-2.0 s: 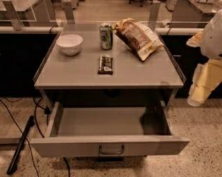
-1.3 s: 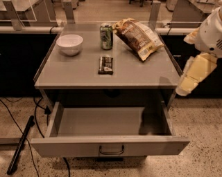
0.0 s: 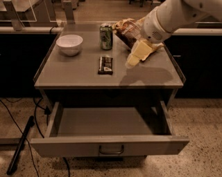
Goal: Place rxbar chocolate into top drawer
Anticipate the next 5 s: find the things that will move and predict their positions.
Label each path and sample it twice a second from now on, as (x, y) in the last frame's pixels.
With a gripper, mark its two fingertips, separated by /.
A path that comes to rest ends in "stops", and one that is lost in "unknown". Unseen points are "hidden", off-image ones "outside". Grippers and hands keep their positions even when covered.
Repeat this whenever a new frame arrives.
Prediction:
robot gripper: (129, 66)/(137, 25) (120, 64)/(127, 26) (116, 66)/(123, 29) (113, 69)/(120, 34) (108, 70)/(115, 38) (104, 72)/(111, 41) (103, 74)/(110, 44) (103, 77)/(110, 47) (104, 79)/(111, 51) (103, 77)/(107, 57) (102, 76)/(105, 61)

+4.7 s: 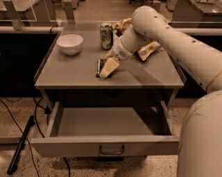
dark rxbar chocolate bar: (104, 68) (103, 67) (100, 65) (102, 67) (107, 73) (113, 81) (117, 87) (117, 96) (116, 108) (115, 115) (115, 118)
robot gripper: (102, 76)/(106, 59) (101, 75)/(104, 60) (98, 72)/(101, 58) (101, 75)/(104, 60) (106, 81)/(109, 65) (111, 90)/(114, 72) (114, 97)/(117, 78) (115, 107)/(118, 87) (115, 119)/(118, 100) (114, 125)/(118, 107) (113, 127)/(117, 109)

